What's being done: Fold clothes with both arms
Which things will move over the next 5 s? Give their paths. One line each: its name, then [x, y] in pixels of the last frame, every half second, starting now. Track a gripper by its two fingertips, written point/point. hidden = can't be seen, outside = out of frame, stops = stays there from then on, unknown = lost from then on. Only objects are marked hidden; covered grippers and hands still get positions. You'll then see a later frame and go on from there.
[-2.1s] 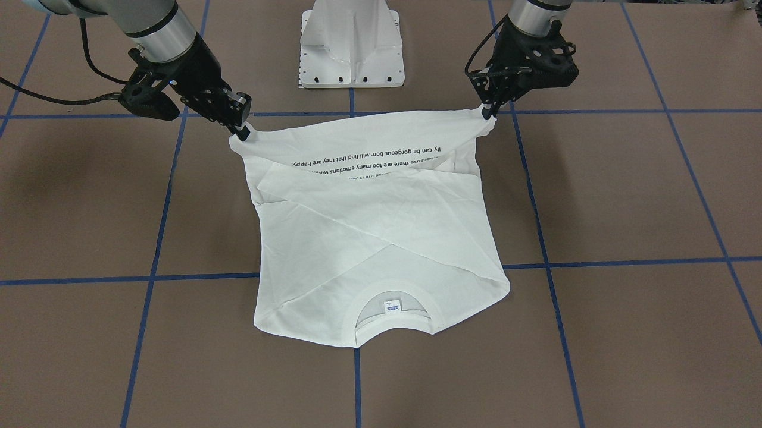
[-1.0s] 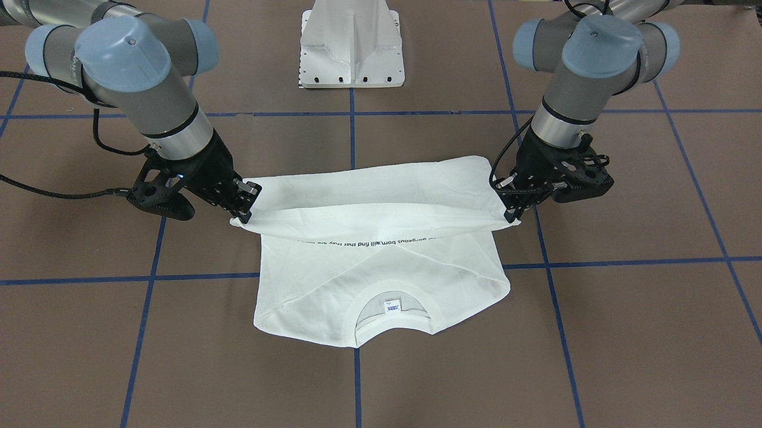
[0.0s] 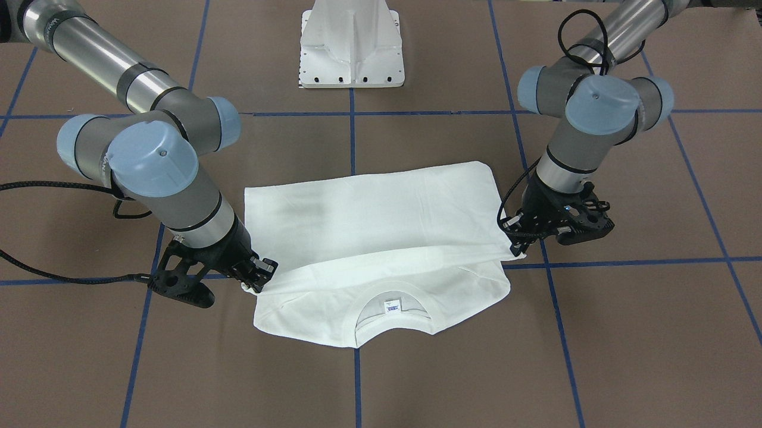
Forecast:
white T-shirt: [376, 254] [376, 257] [376, 257] [376, 257] [376, 257] [376, 257] [376, 257] [376, 257] [376, 257] [374, 255] [356, 244]
robot's left gripper: [516, 253]/[515, 253] [520, 274]/[518, 275] [525, 280]/[523, 280] [528, 282]/[526, 282] [529, 281]/[525, 282] [546, 278]/[514, 286] [552, 271]/[511, 280] [553, 262]/[513, 271] stops
robot's right gripper: [260, 287]/[258, 286] [259, 308]/[257, 307] [264, 320]/[261, 319] [262, 323]/[260, 322] [268, 321]/[263, 319] [279, 319]/[248, 312] [271, 265]/[228, 260] [264, 230]/[224, 226] [275, 217]/[238, 214] [272, 214]/[246, 212] [252, 201]/[251, 201]

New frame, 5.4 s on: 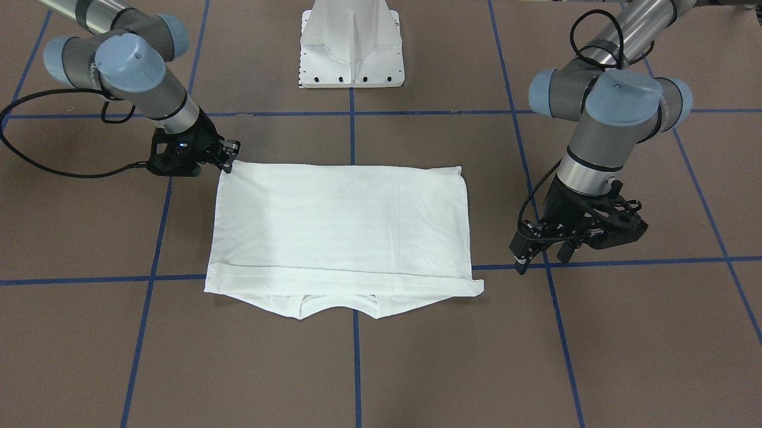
white T-shirt: [342, 235] [302, 187] [265, 143] [265, 143] [265, 143] [265, 144] [265, 144] [265, 144] [274, 150] [290, 161] [306, 174]
robot's left gripper: [559, 262]/[520, 271] [559, 261]/[518, 269] [556, 259]/[515, 267] [535, 246]/[495, 252] [456, 187]/[418, 189] [402, 129]/[369, 134] [388, 136]/[357, 141] [389, 143]/[362, 149] [385, 152]/[372, 155] [381, 157]/[379, 158] [410, 197]/[408, 198]
robot's right gripper: [229, 170]/[228, 170] [204, 89]/[203, 89] [221, 33]/[219, 34] [237, 34]/[220, 40] [254, 65]/[217, 76] [238, 91]/[197, 101] [244, 98]/[201, 106] [246, 99]/[203, 106] [246, 100]/[203, 106] [245, 102]/[202, 108] [242, 105]/[199, 111]

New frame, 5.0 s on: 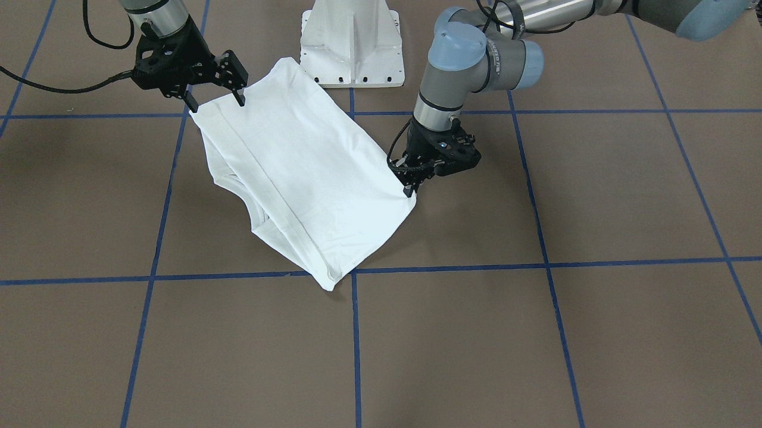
white T-shirt: [306, 172] [316, 207] [324, 233] [329, 240] [334, 248] stops
robot's left gripper: [409, 195]/[407, 196] [417, 257]/[415, 258] [410, 311]/[407, 312] [410, 331]/[407, 331] [427, 338]/[394, 339] [446, 303]/[401, 304] [472, 234]/[428, 232] [459, 212]/[417, 211] [445, 205]/[405, 204] [442, 203]/[401, 202] [436, 201]/[395, 199]
robot's right gripper: [242, 105]/[199, 111] [241, 112]/[198, 117] [240, 114]/[197, 120] [241, 117]/[198, 122] [244, 122]/[200, 126] [263, 133]/[219, 138] [291, 151]/[249, 156] [303, 147]/[264, 154] [300, 144]/[263, 151] [294, 146]/[257, 153] [277, 152]/[240, 158]

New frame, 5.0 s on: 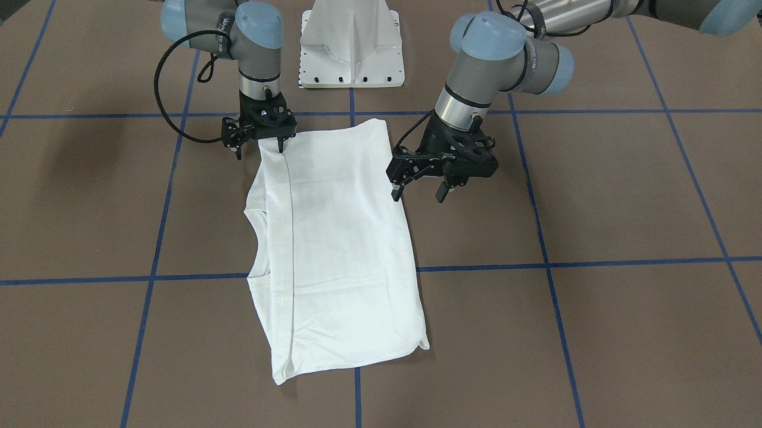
robot's left gripper: [436, 201]/[396, 199] [426, 198]/[384, 195] [419, 196]/[377, 193] [420, 196]/[377, 192] [426, 181]/[388, 182] [397, 133]/[363, 137] [388, 126]/[358, 130] [383, 129]/[355, 133] [373, 133]/[364, 135] [375, 131]/[373, 131] [377, 125]/[375, 125]
robot's right gripper: [279, 152]/[241, 158] [240, 159]/[200, 165] [212, 154]/[169, 160] [260, 169]/[215, 179] [276, 155]/[232, 167] [281, 143]/[237, 155] [280, 143]/[236, 155] [279, 144]/[234, 156] [278, 144]/[233, 156] [283, 142]/[239, 150] [298, 135]/[258, 129]

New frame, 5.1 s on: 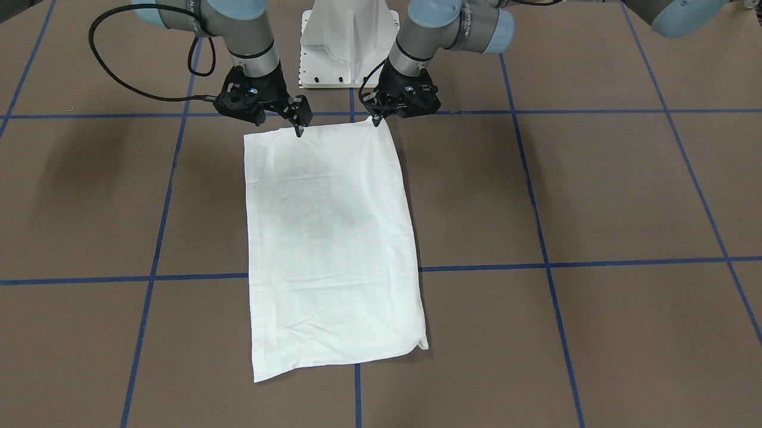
white T-shirt: [332, 251] [332, 251] [332, 251] [332, 251] [332, 248] [335, 234] [339, 220] [345, 196] [355, 155] [358, 166] [360, 179]
robot's left gripper: [376, 124]/[375, 125] [375, 124]/[374, 124] [375, 124]/[373, 124] [374, 124]/[373, 124] [374, 125]/[373, 125] [374, 125]/[372, 125] [377, 113]/[376, 113] [388, 70]/[387, 70] [396, 37]/[394, 37] [400, 50]/[399, 50] [412, 99]/[410, 99]
robot's right gripper: [299, 134]/[261, 125] [296, 137]/[265, 120] [298, 143]/[268, 125] [299, 145]/[270, 127] [294, 142]/[278, 133] [290, 136]/[288, 135] [296, 121]/[294, 120] [302, 89]/[300, 88] [304, 59]/[303, 59] [314, 88]/[312, 88] [316, 116]/[314, 115]

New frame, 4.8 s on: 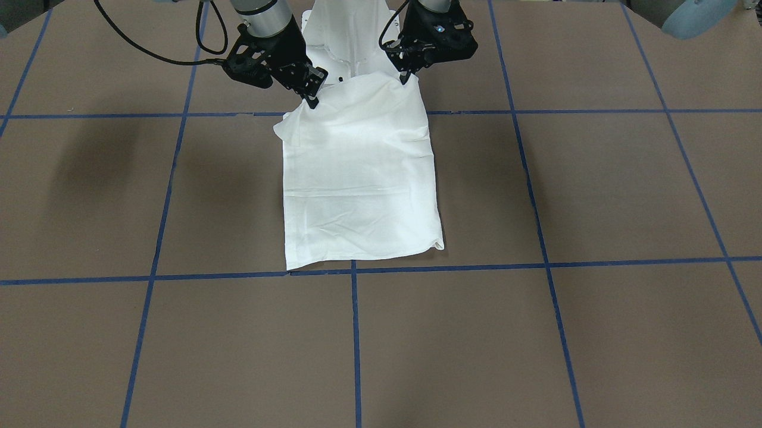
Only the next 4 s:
white T-shirt: [360, 175] [361, 189] [363, 204] [364, 208] [365, 213] stops
robot's left gripper: [406, 83]/[404, 83] [422, 128]/[421, 128] [415, 154]/[413, 154] [417, 189]/[415, 189] [418, 209]/[417, 209] [418, 223]/[417, 223] [423, 230]/[421, 230] [429, 230]/[415, 234] [453, 230]/[416, 243]
robot's right gripper: [314, 106]/[312, 105] [324, 138]/[322, 138] [321, 162]/[318, 161] [329, 187]/[327, 186] [325, 206]/[323, 204] [323, 218]/[321, 217] [319, 224]/[317, 223] [323, 227]/[314, 221] [325, 239]/[294, 217]

